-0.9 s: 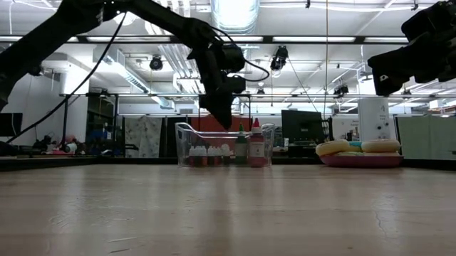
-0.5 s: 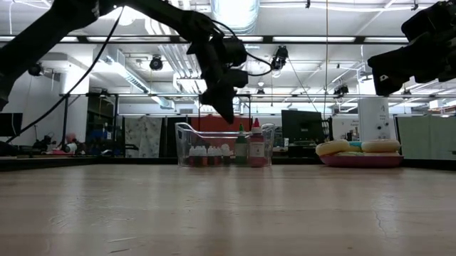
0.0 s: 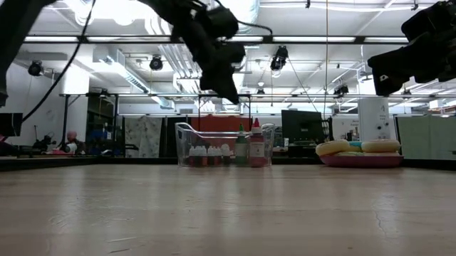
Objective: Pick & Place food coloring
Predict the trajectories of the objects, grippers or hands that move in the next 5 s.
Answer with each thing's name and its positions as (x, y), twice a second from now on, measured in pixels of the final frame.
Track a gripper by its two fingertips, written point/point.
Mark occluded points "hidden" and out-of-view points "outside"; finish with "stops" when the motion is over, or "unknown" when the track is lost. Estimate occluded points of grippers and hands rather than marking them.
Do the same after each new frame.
robot's left gripper: (236, 102)/(236, 102) (232, 51)/(232, 51) (210, 11)/(210, 11) (208, 3)/(208, 3) (199, 5)/(199, 5) (161, 7)/(161, 7) (130, 17)/(130, 17) (115, 42)/(115, 42) (115, 60)/(115, 60) (114, 67)/(114, 67) (112, 68)/(112, 68)

